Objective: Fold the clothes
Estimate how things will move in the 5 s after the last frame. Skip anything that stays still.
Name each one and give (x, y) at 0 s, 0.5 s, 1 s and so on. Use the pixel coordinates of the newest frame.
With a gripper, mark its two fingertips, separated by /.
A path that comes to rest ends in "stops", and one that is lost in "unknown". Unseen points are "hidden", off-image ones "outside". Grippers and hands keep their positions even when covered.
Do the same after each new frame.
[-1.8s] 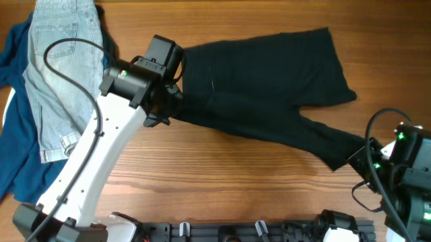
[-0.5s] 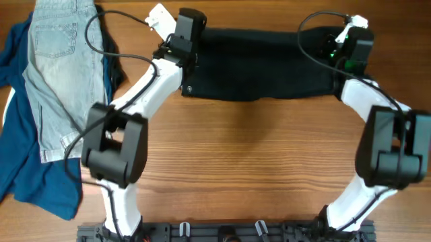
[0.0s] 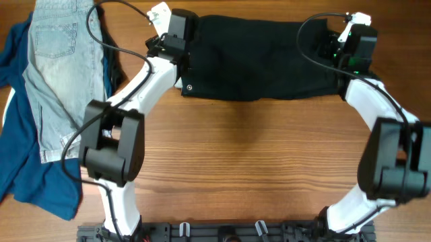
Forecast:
black shorts: (259, 59) (259, 59) (260, 59) (256, 61) (230, 74) (223, 77) (245, 78) (248, 74) (246, 73) (250, 74) (254, 76)
robot's left gripper: (158, 39)/(187, 25) (165, 62)/(194, 54) (170, 61)/(193, 56) (195, 63)/(195, 63) (161, 71)/(161, 71) (169, 57)/(170, 57) (238, 50)/(238, 50) (254, 56)/(282, 58) (171, 22)/(203, 12) (144, 33)/(174, 18) (142, 38)/(173, 24)
robot's right gripper: (318, 31)/(348, 40) (324, 60)/(355, 65) (311, 60)/(340, 63) (316, 55)/(322, 56) (299, 73)/(299, 73) (286, 82)/(286, 82) (285, 82)/(285, 82) (286, 76)/(286, 76) (264, 49)/(280, 51) (271, 88)/(271, 88) (271, 67)/(300, 68)

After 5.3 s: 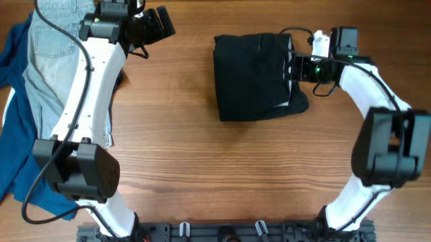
black shorts: (257, 77) (247, 77) (257, 56) (339, 48) (344, 44) (349, 39) (352, 36) stops
robot's right gripper: (285, 70)/(307, 72) (275, 71)/(278, 72) (292, 48)/(292, 49) (366, 70)/(365, 70) (389, 71)/(388, 71) (365, 51)/(365, 52) (371, 35)/(380, 65) (380, 22)/(407, 47) (353, 33)/(391, 41) (306, 108)/(344, 102) (297, 127)/(331, 122)

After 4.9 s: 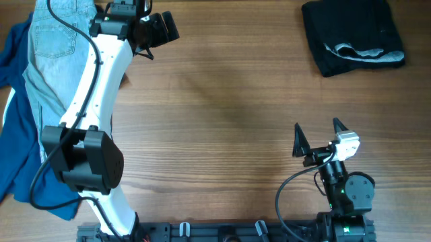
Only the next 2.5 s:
robot's left gripper: (143, 41)/(174, 30) (143, 41)/(174, 29) (143, 44)/(175, 33) (88, 46)/(127, 37) (98, 125)/(134, 122) (105, 133)/(139, 130)
robot's right gripper: (298, 125)/(333, 119) (295, 128)/(328, 123) (292, 131)/(324, 126) stops

